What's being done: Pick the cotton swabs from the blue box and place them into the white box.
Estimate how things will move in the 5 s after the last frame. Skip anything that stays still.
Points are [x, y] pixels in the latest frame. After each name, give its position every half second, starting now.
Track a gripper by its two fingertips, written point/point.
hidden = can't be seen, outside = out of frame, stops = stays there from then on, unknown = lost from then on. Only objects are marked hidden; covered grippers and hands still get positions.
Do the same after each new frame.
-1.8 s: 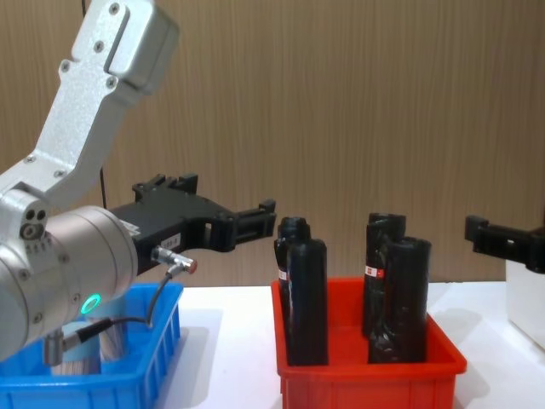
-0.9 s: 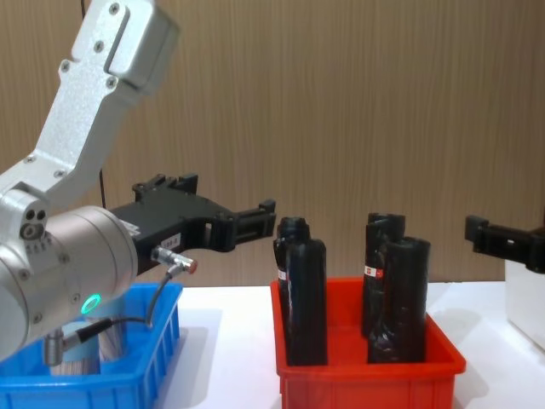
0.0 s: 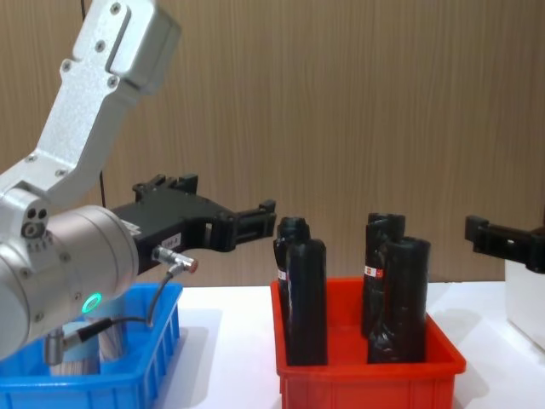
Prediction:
clear swab jar with blue lid: [74, 359] [74, 359] [74, 359] [74, 359] [74, 359] [74, 359] [74, 359] [77, 358] [112, 316] [156, 264] [200, 212]
left gripper: [191, 185]/[269, 218] [171, 203]/[252, 231] [109, 250]/[192, 265] [57, 297]/[137, 305] [34, 313]/[115, 320] [31, 318]/[110, 327] [39, 326]/[113, 335] [61, 332]/[110, 339] [104, 289]/[143, 295] [151, 234]/[186, 239] [198, 179]/[229, 183]

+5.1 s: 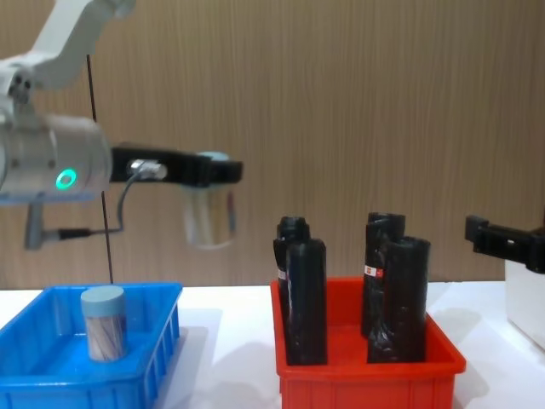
clear swab jar with blue lid: [209, 201] [285, 188] [337, 180] [359, 176] [366, 174] [368, 173] [369, 173] [370, 173] [370, 173] [372, 171] [378, 173]
left gripper: [207, 168]/[238, 172] [288, 154]/[317, 153] [343, 145]/[372, 141] [365, 140]/[395, 136] [373, 138]/[403, 134] [376, 138]/[406, 133] [376, 138]/[407, 133] [376, 138]/[407, 132] [376, 138]/[407, 132] [360, 135]/[411, 132] [349, 133]/[415, 132]
right gripper: [472, 231]/[543, 216] [472, 231]/[543, 216] [468, 231]/[542, 215] [444, 231]/[516, 215] [409, 216]/[474, 205] [380, 198]/[447, 192] [360, 194]/[427, 188] [350, 194]/[411, 189] [345, 191]/[401, 187] [344, 187]/[380, 184] [351, 188]/[375, 185]

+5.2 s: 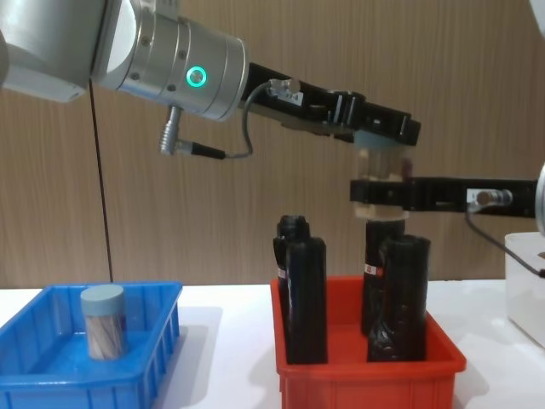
clear swab jar with blue lid: [381, 175] [443, 201] [526, 207] hidden hidden hidden hidden hidden hidden hidden hidden
left gripper: [349, 133]/[415, 132] [349, 133]/[415, 132] [349, 133]/[415, 132] [349, 133]/[415, 132] [349, 133]/[415, 132] [349, 133]/[415, 132] [349, 133]/[415, 132] [349, 133]/[415, 132] [344, 136]/[409, 137] [319, 152]/[383, 164] [279, 166]/[345, 187]
right gripper: [355, 191]/[379, 187] [415, 220]/[439, 214] [504, 226]/[525, 221] outside outside outside outside outside outside outside outside

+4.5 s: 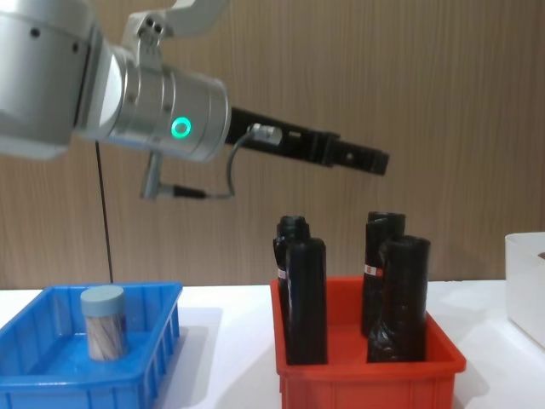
left gripper: [319, 152]/[383, 164] [279, 166]/[345, 187] [239, 181]/[307, 211] [202, 184]/[279, 217] [191, 185]/[269, 218] stops
right gripper: outside outside [472, 231]/[543, 216] [472, 231]/[543, 216] [472, 231]/[543, 216] [472, 232]/[543, 218] [468, 245]/[539, 230] [446, 263]/[515, 251] [417, 264]/[481, 257] [400, 255]/[457, 249] [383, 246]/[432, 241]

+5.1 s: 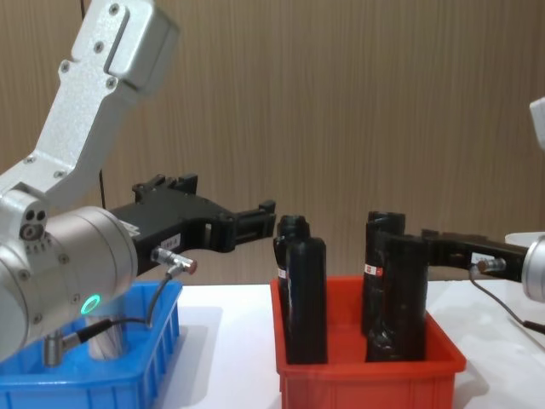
black garbage bag roll: [400, 304] [396, 305] [391, 305] [386, 306] [409, 248] [433, 191] hidden hidden hidden hidden hidden
right gripper: [380, 244]/[427, 239] [356, 247]/[403, 240] [354, 251]/[392, 243] [359, 255]/[385, 247] [387, 191]/[413, 186] [416, 127]/[444, 124] outside outside outside outside outside

